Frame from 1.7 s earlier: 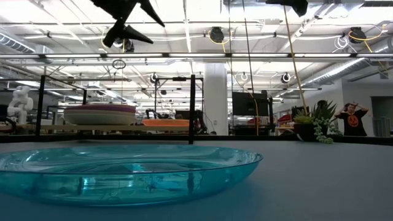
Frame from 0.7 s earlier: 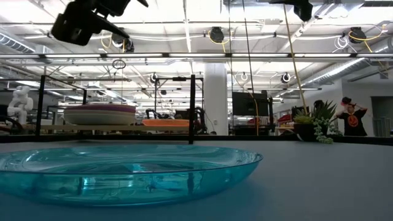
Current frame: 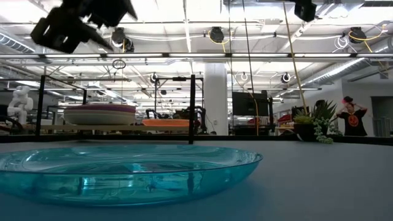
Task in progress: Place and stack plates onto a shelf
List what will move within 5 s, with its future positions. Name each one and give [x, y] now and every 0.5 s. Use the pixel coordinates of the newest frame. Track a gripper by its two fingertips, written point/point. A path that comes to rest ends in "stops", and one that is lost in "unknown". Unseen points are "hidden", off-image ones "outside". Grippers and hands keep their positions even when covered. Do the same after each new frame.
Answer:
translucent teal plate: [120, 173] [120, 173] [120, 173] [120, 173] [120, 173] [120, 173] [120, 173] [120, 173] [143, 127] [208, 72] [210, 44]
robot's left gripper: [112, 49]/[134, 19] [117, 56]/[143, 26] [78, 83]/[111, 52] [69, 135]/[96, 106] [70, 161]/[93, 139] [72, 168]/[93, 148] [82, 165]/[92, 156] [100, 160]/[109, 151] [117, 164]/[118, 164] [157, 104]/[157, 103] [174, 56]/[174, 56]
robot's right gripper: outside outside/[281, 8] outside/[283, 10] outside/[284, 10] outside/[284, 10] outside/[284, 10] outside/[284, 10] outside/[284, 10] outside/[283, 10] stops

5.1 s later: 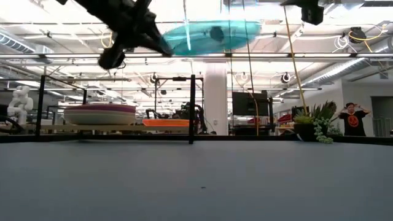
translucent teal plate: [210, 38] [198, 6] [192, 9] [187, 15] [183, 24] [181, 22] [182, 20] [183, 21] [183, 23] [183, 21] [183, 18]
robot's left gripper: [172, 54]/[172, 54] [176, 27]/[176, 27] [168, 23]/[168, 23] [165, 29]/[165, 29] [159, 35]/[159, 35] [158, 32]/[158, 32] [159, 29]/[159, 29] [159, 29]/[159, 29] [159, 28]/[159, 28] stops
robot's right gripper: outside/[278, 4] outside/[254, 3] [240, 5]/[244, 18] outside/[226, 8] outside outside/[212, 2] [206, 7]/[210, 13] [205, 15]/[206, 15] stops

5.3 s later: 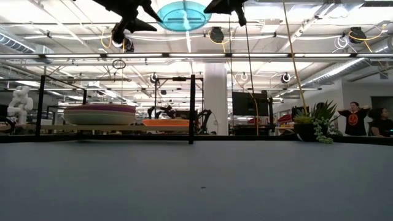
translucent teal plate: [184, 16] hidden hidden hidden [185, 9] [184, 21] [177, 38] [163, 56] [164, 76] [168, 80] [150, 68]
robot's left gripper: [157, 29]/[163, 22] [135, 4]/outside [130, 3]/outside outside outside [124, 7]/outside [128, 5]/outside [123, 24]/[131, 13] [120, 22]/[128, 11] stops
robot's right gripper: [204, 11]/[204, 11] outside outside outside [198, 1]/[198, 1] [208, 44]/[208, 44] [202, 57]/[202, 57] [176, 74]/[176, 74] [182, 90]/[182, 90] [188, 94]/[188, 94] [168, 82]/[168, 82]

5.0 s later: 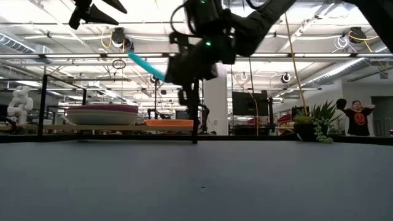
translucent teal plate: [150, 68] [156, 79] [160, 89] [161, 96] [162, 103] [164, 109] [166, 115] [169, 121] stops
robot's left gripper: [120, 24]/[128, 14] [125, 14]/[132, 1] [126, 13]/outside [126, 13]/outside [126, 13]/outside [125, 14]/[132, 1] [125, 18]/[131, 4] [125, 17]/[132, 4] [124, 21]/[131, 8] [128, 15]/[131, 0] [130, 4]/outside
robot's right gripper: [168, 82]/[168, 82] [174, 91]/[174, 91] [179, 98]/[179, 98] [180, 100]/[180, 100] [180, 98]/[181, 101] [180, 96]/[182, 103] [176, 92]/[178, 104] [173, 95]/[175, 107] [159, 43]/[165, 57] outside outside

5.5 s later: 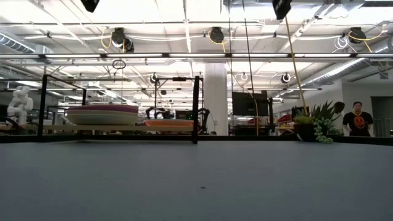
robot's left gripper: outside [113, 8]/[113, 8] [93, 35]/[92, 35] [80, 25]/[80, 25] [70, 38]/[70, 37] [73, 43]/[73, 43] [85, 46]/[85, 46] [90, 50]/[90, 50] stops
robot's right gripper: outside [269, 19]/[269, 19] [280, 48]/[280, 48] [291, 56]/[291, 56] [293, 65]/[293, 65] [293, 67]/[293, 67] [293, 67]/[293, 67] [296, 67]/[296, 67] [303, 55]/[303, 55] [312, 53]/[312, 53] [313, 60]/[313, 60]

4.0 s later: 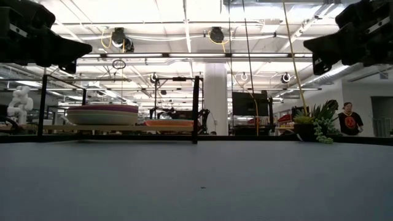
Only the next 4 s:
robot's left gripper: [90, 51]/[90, 51] [90, 51]/[90, 51] [89, 50]/[89, 50] [85, 48]/[84, 48] [82, 46]/[81, 46] [82, 42]/[82, 42] stops
robot's right gripper: [303, 55]/[303, 55] [312, 53]/[312, 53] [313, 60]/[313, 60] stops

